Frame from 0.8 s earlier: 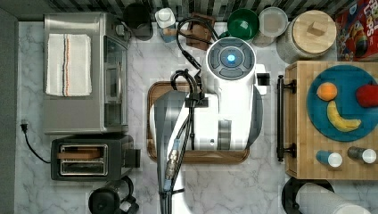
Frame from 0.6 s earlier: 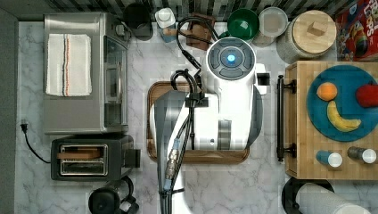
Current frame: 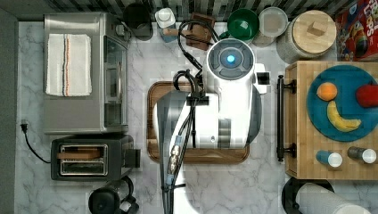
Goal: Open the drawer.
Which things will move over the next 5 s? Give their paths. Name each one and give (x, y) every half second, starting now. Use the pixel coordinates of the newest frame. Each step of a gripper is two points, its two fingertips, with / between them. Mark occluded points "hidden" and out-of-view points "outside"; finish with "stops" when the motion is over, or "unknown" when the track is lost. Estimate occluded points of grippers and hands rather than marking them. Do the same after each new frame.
gripper: (232, 105)/(209, 86) (236, 111)/(210, 100) (249, 125)/(222, 123) (274, 122)/(245, 121) (285, 113)/(256, 115) (286, 104)/(258, 107) (288, 103)/(261, 106) (295, 114)/(268, 116) (287, 119)/(262, 120) (286, 119)/(261, 118) (286, 118)/(260, 117)

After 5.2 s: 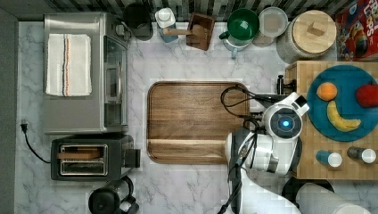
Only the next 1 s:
wooden drawer with black handle: (327, 119) (322, 119) (306, 119)
gripper: (286, 117)/(260, 115) (284, 114)/(259, 111) (261, 113)/(237, 112)

